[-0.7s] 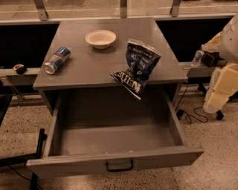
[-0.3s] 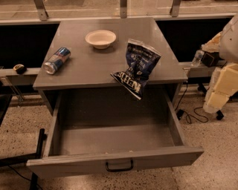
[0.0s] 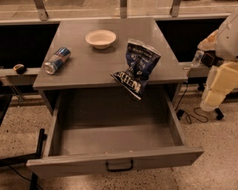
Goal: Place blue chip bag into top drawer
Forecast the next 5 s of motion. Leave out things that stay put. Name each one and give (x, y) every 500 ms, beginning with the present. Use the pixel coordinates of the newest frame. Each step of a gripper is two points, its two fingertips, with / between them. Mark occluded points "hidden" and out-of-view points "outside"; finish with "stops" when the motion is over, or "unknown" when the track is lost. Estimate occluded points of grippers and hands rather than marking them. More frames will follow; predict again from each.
blue chip bag: (138, 68) (138, 68) (138, 68) (138, 68) (134, 70) (129, 72) (124, 79) (119, 88) (115, 96) (117, 119) (120, 130)
robot gripper with yellow fingers: (206, 109)/(199, 46) (175, 85)/(168, 34) (157, 76)/(153, 38) (145, 73)/(145, 49) (136, 71)/(137, 57) (129, 69)/(130, 62) (124, 74)/(125, 70) (121, 82)/(121, 79) (118, 91)/(118, 88) (119, 116)/(119, 113) (121, 130)/(120, 127)

